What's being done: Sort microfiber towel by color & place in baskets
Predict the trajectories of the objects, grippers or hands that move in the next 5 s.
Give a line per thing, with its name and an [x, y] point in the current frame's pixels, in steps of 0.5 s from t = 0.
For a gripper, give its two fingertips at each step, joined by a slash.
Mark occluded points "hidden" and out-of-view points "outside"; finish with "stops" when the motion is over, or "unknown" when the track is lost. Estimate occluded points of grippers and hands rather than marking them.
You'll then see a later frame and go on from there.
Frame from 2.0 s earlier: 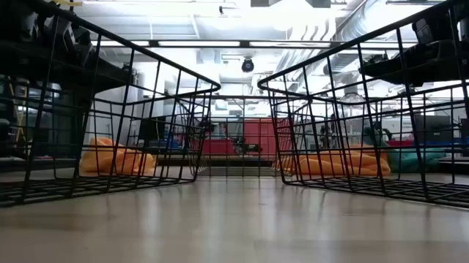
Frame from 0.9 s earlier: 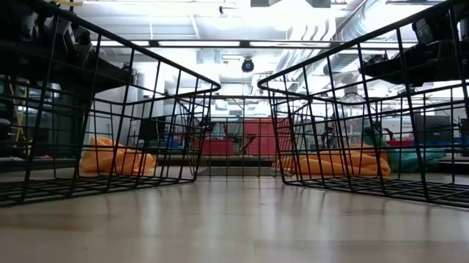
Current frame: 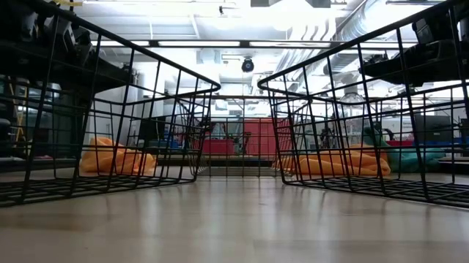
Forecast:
orange microfiber towel: [116, 159] [116, 159] [116, 159] [116, 159] [116, 159] [116, 159] [116, 159] [116, 159] [122, 134] [132, 92] [156, 51]
robot's left gripper: [135, 80]/[135, 79] [135, 80]/[135, 79] [135, 80]/[135, 79] [135, 80]/[135, 78] [135, 79]/[135, 78] outside [126, 82]/[134, 80] [96, 131]/[111, 133] [93, 149]/[107, 150] [111, 130]/[112, 130] outside

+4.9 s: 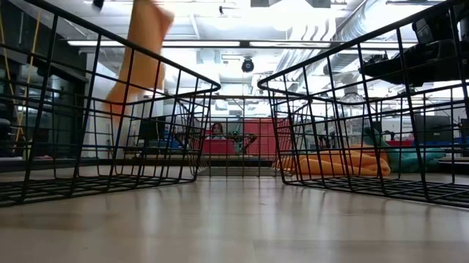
orange microfiber towel: [141, 58] [218, 23] hidden [399, 40] [395, 95] [392, 140] [392, 157] stops
robot's left gripper: outside outside outside outside outside [338, 26]/outside [237, 12]/outside outside outside outside outside
robot's right gripper: [359, 71]/[359, 71] [359, 71]/[359, 71] [359, 71]/[359, 71] [359, 71]/[359, 71] [359, 71]/[359, 71] [359, 70]/[359, 70] [359, 71]/[359, 71] [358, 73]/[358, 73] [383, 20]/[383, 20] outside outside

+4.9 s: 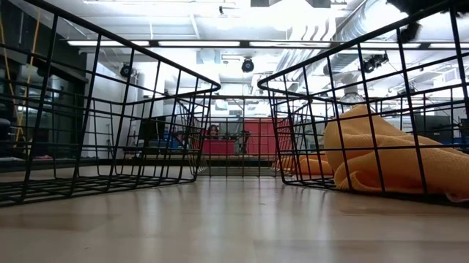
orange microfiber towel: [337, 162] [337, 162] [337, 162] [337, 162] [336, 160] [311, 77] [362, 57] [410, 98] [415, 127] [418, 139] [418, 139]
robot's right gripper: outside [296, 24]/[296, 24] [348, 95]/[366, 101] [347, 148]/[369, 153] [349, 172]/[363, 174] [317, 62]/[317, 62] outside outside outside [374, 65]/[394, 68] [374, 140]/[394, 136]

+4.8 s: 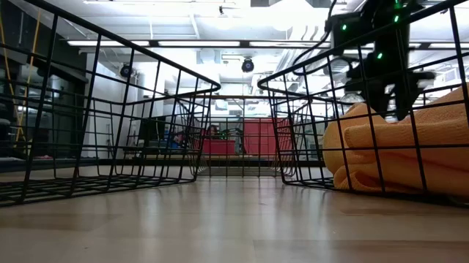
teal microfiber towel: hidden hidden hidden [282, 42] [236, 103] [231, 135] [235, 153] stops
robot's right gripper: [379, 127]/[399, 123] [370, 153]/[390, 149] [376, 143]/[377, 143] outside [237, 67]/[238, 67] [236, 70]/[251, 87] [250, 39]/[266, 63] outside outside stops

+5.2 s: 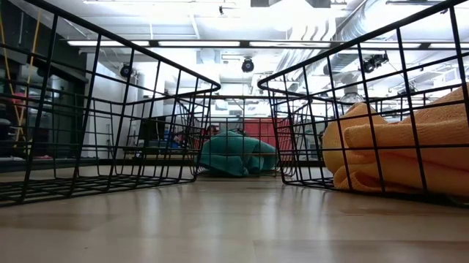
teal microfiber towel: hidden hidden hidden hidden [295, 13] [255, 52] [227, 92] [231, 126] [234, 134] stops
robot's left gripper: outside outside outside outside outside outside outside outside outside [20, 71]/[35, 61] outside
robot's right gripper: outside outside outside outside outside outside [235, 64]/[236, 65] [231, 47]/[248, 61] [286, 32]/[298, 40] [313, 44]/[323, 57] [306, 37]/[317, 56]

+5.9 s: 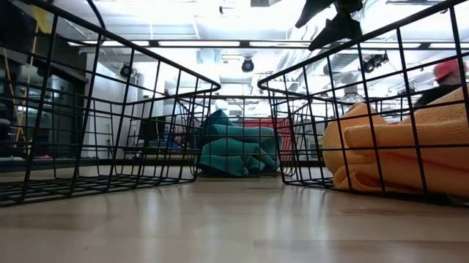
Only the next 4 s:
robot's right gripper: [295, 27]/[308, 49] [295, 27]/[309, 50] [295, 27]/[308, 50] [295, 28]/[309, 50] [295, 29]/[308, 50] [295, 30]/[309, 51] [295, 30]/[309, 51] [296, 30]/[310, 51] [283, 11]/[296, 37]

